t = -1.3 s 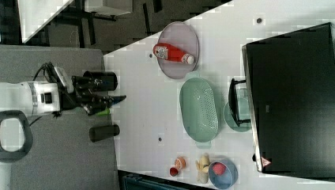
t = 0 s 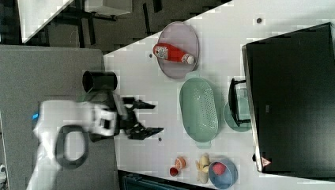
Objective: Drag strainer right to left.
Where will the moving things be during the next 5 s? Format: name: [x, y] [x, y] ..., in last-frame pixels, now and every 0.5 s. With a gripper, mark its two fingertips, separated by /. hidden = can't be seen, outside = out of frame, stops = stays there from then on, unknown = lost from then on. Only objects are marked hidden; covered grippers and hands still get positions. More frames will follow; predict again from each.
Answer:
green oval strainer: [199, 110] [199, 110] [199, 110] [195, 114] [188, 114] [179, 114] [167, 116] [157, 117] [150, 117] [143, 117] [139, 117]
black robot gripper: [155, 107]/[164, 129] [172, 102]/[179, 124] [188, 99]/[193, 120] [195, 106]/[197, 125] [186, 107]/[188, 126] [174, 107]/[176, 126] [164, 109]/[166, 127] [155, 110]/[157, 128] [149, 111]/[150, 128] [143, 111]/[144, 128] [135, 113]/[136, 129]

